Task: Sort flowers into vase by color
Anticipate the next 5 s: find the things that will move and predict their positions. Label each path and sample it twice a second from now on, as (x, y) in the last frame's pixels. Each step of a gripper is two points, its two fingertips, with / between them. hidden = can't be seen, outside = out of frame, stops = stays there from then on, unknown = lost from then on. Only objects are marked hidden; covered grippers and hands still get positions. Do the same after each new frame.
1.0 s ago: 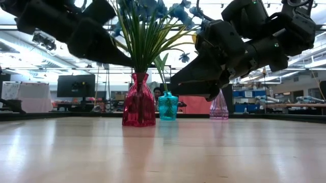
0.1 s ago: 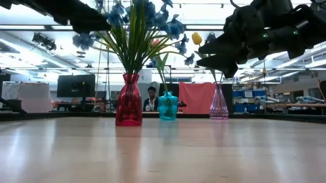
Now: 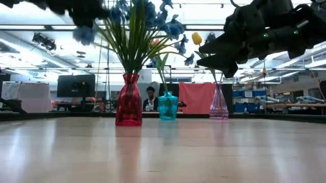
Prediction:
blue flower bunch: (114, 42) (95, 34) (114, 41) (109, 42) (108, 43) stops
robot's left gripper: (110, 16)/(101, 5) outside (111, 17)/(100, 5) (98, 27)/(88, 19) (88, 21)/(85, 19) (82, 7)/(80, 6) outside outside outside (79, 5)/(79, 5) (76, 13)/(76, 13)
robot's right gripper: (199, 51)/(197, 63) (202, 37)/(199, 50) (201, 33)/(198, 47) (200, 38)/(199, 50) (201, 38)/(199, 51) (201, 38)/(199, 50) (212, 12)/(207, 25) (226, 9)/(221, 22) (244, 6)/(240, 18) (251, 28)/(248, 38) (255, 30)/(251, 41)

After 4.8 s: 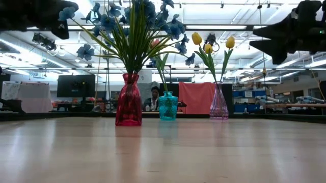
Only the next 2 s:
robot's left gripper: (77, 5)/(77, 5) (75, 27)/(75, 27) stops

